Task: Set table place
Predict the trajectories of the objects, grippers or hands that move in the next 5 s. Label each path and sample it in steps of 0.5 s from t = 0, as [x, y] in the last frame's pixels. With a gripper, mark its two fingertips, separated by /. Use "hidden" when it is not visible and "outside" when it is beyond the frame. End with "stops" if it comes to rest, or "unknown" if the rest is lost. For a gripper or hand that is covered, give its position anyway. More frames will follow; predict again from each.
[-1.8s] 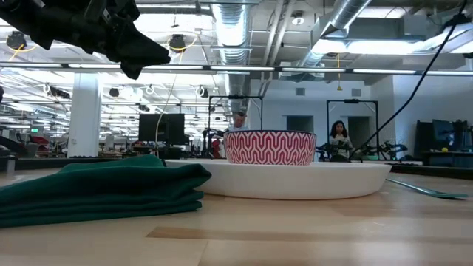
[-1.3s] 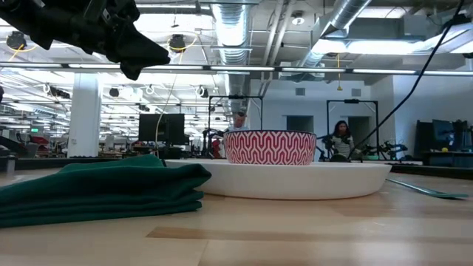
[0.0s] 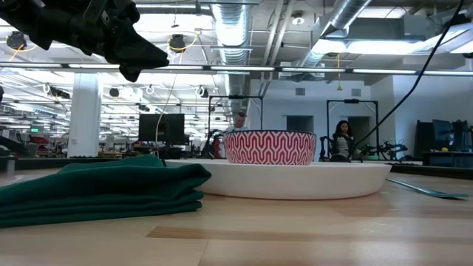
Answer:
metal spoon with teal handle: hidden hidden hidden [471, 222] hidden [299, 45] [272, 52] [236, 62] [235, 61] [232, 62] [229, 64]
robot's left gripper: [168, 63]/[166, 58] [167, 65]/[165, 61] [167, 66]/[165, 61] [167, 65]/[165, 61] [167, 65]/[165, 60] [167, 65]/[165, 60] [163, 73]/[162, 68] [166, 68]/[164, 62] [165, 67]/[163, 61] [161, 71]/[154, 60] [162, 73]/[160, 55]
robot's right gripper: outside outside outside outside outside [413, 52]/[413, 52] [309, 50]/[309, 50] [290, 72]/[290, 72] [290, 72]/[290, 72] [289, 73]/[289, 73] [283, 84]/[283, 84]

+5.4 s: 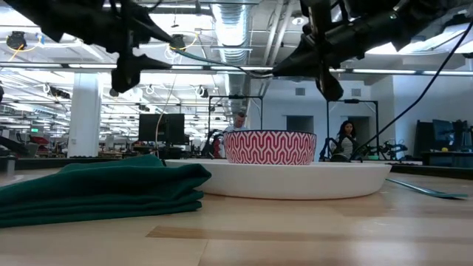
metal spoon with teal handle: [227, 65] [229, 69] [230, 70] [231, 71] [231, 72] [231, 68] [230, 68] [237, 93] [241, 114] [239, 123] [236, 133]
robot's left gripper: [171, 66]/[174, 45] [191, 62]/[193, 39] [195, 74]/[199, 51] [195, 71]/[197, 58] [194, 69]/[194, 68] [190, 67]/[190, 67] [182, 61]/[182, 61] [191, 73]/[191, 73] [189, 109]/[189, 109] [192, 114]/[193, 112] [193, 117]/[195, 114]
robot's right gripper: [274, 73]/[274, 73] [274, 76]/[274, 76] [274, 78]/[274, 78] [274, 78]/[274, 78] [274, 78]/[274, 78] [273, 69]/[277, 82] [277, 59]/[281, 79] [286, 74]/[291, 91] [295, 84]/[299, 100] [298, 89]/[302, 105] [300, 92]/[305, 107]

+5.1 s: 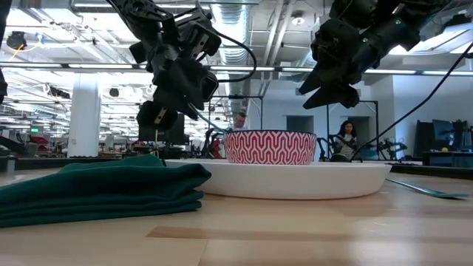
robot's left gripper: [192, 119]/[196, 113] [172, 128]/[183, 113] [180, 73]/[185, 63] [163, 27]/[165, 20] [137, 59]/[138, 54] [127, 69]/[127, 64] stops
robot's right gripper: [300, 92]/[305, 107] [301, 92]/[305, 107] [299, 89]/[304, 103] [332, 45]/[335, 56] [357, 49]/[355, 61] [365, 65]/[363, 74] [364, 71]/[364, 79] stops

